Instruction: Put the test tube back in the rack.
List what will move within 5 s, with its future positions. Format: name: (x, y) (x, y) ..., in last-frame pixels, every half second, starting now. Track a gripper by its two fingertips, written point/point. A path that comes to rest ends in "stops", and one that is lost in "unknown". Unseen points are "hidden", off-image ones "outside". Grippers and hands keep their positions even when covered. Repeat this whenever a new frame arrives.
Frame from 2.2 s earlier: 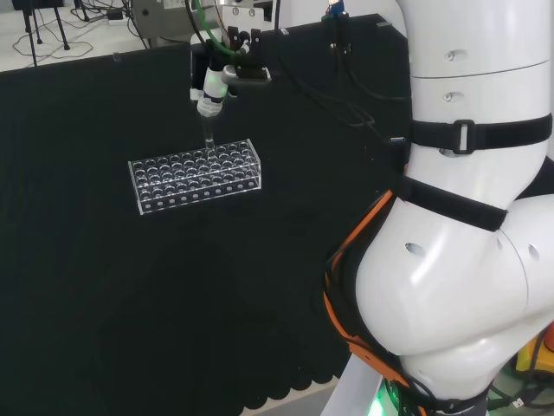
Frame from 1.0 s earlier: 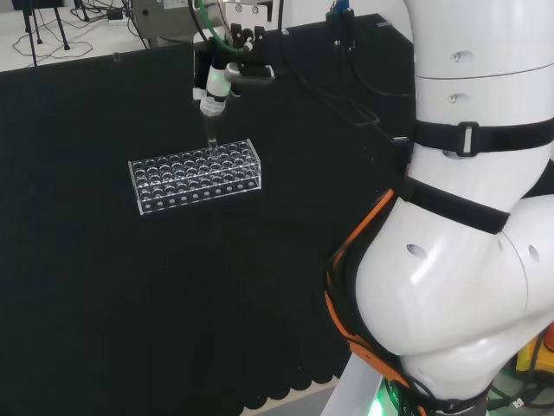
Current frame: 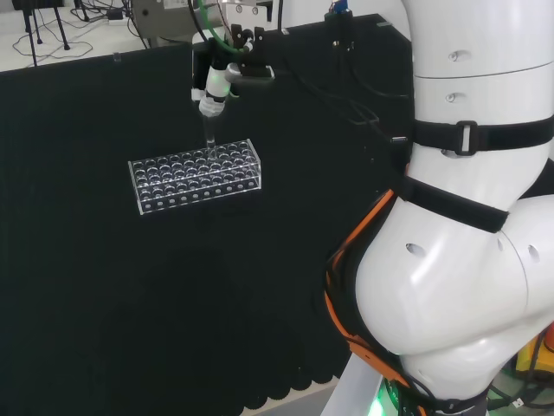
clear test tube: (209, 128) (208, 127) (207, 128) (207, 131) (208, 135) (209, 139) (212, 143) (213, 143) (213, 148) (210, 158) (208, 166)
robot gripper: (210, 113)/(199, 98) (209, 112)/(198, 97) (207, 113)/(197, 98) (207, 116)/(197, 101) (208, 120)/(197, 105) (210, 124)/(199, 110) (216, 129)/(205, 115) (218, 129)/(208, 115) (217, 133)/(206, 120) (212, 144)/(202, 131) (205, 147)/(196, 134)

